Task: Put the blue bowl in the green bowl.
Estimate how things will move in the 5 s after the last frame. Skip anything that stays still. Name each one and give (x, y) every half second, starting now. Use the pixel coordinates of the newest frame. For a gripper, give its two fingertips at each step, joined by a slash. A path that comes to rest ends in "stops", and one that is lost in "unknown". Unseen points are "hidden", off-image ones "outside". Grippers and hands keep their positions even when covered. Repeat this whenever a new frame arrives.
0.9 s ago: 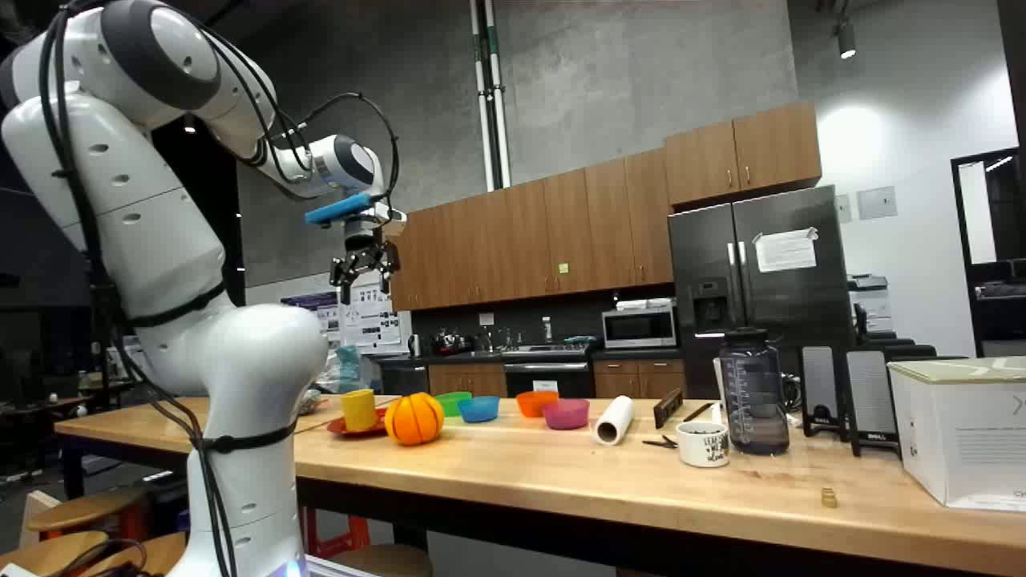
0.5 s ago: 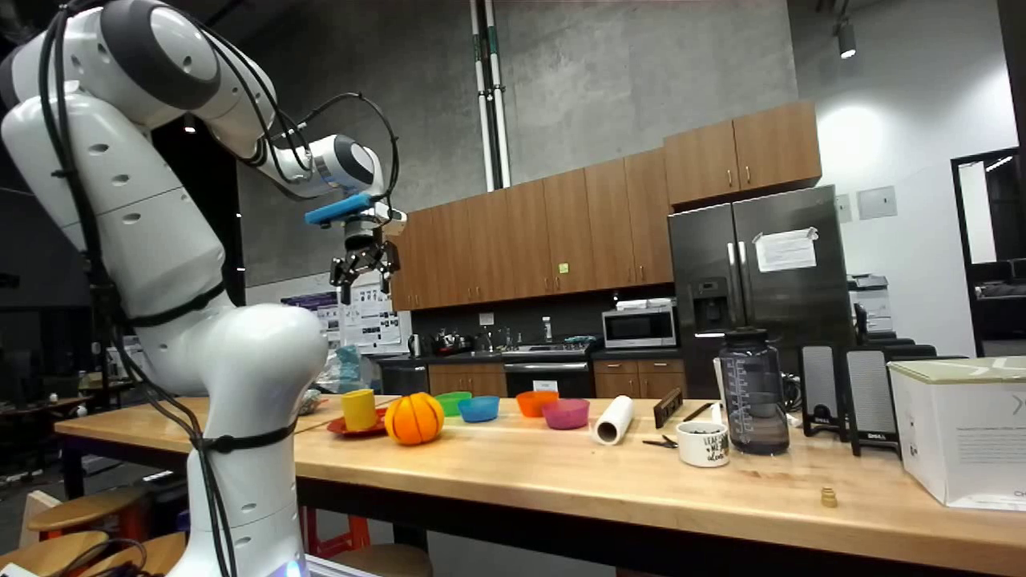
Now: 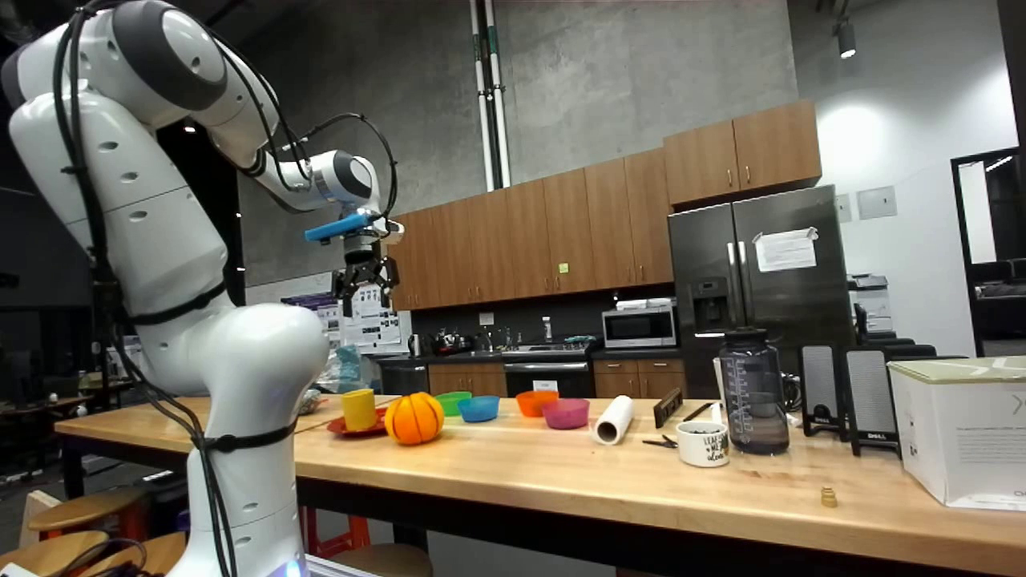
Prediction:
gripper: (387, 310)/(352, 319) (390, 340)/(356, 347) (405, 360)/(371, 366) (417, 368)/(384, 376) (433, 378)/(401, 387) (451, 388)/(419, 397) (467, 394)/(436, 403) (474, 401)/(444, 411) (470, 409)/(454, 413) (462, 404)/(461, 404) (460, 391)/(459, 391)

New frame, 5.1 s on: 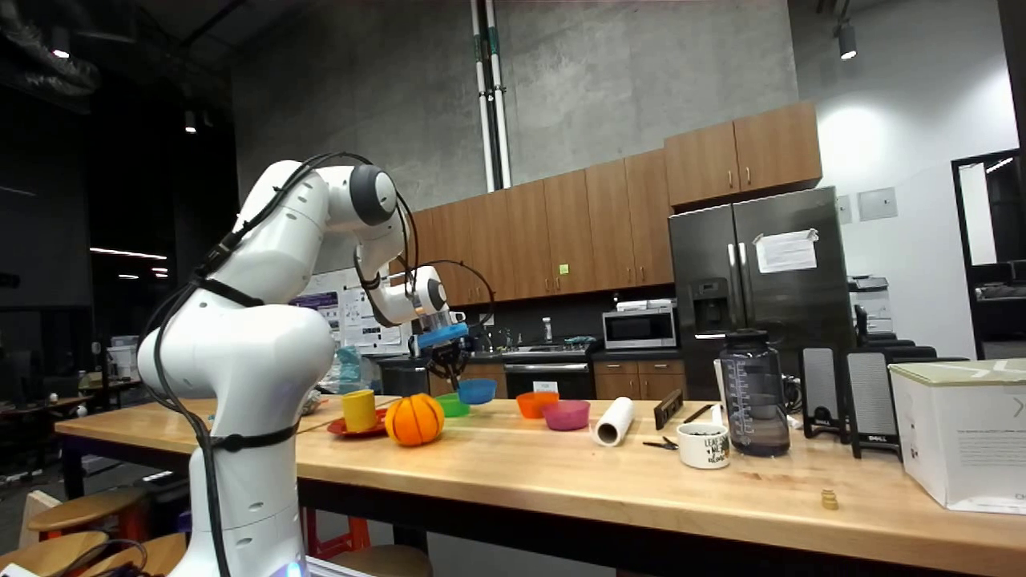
blue bowl: (475, 391) (460, 384) (447, 386) (448, 388) (452, 396) stops
gripper: (459, 389)/(458, 389) (443, 380)/(442, 381) (429, 381)/(428, 382) (431, 385)/(430, 386) (438, 390)/(437, 390) (446, 386)/(435, 390) (454, 374)/(430, 383) (456, 365)/(428, 374) (449, 355)/(419, 364) (439, 345)/(409, 353) (434, 337)/(404, 343)

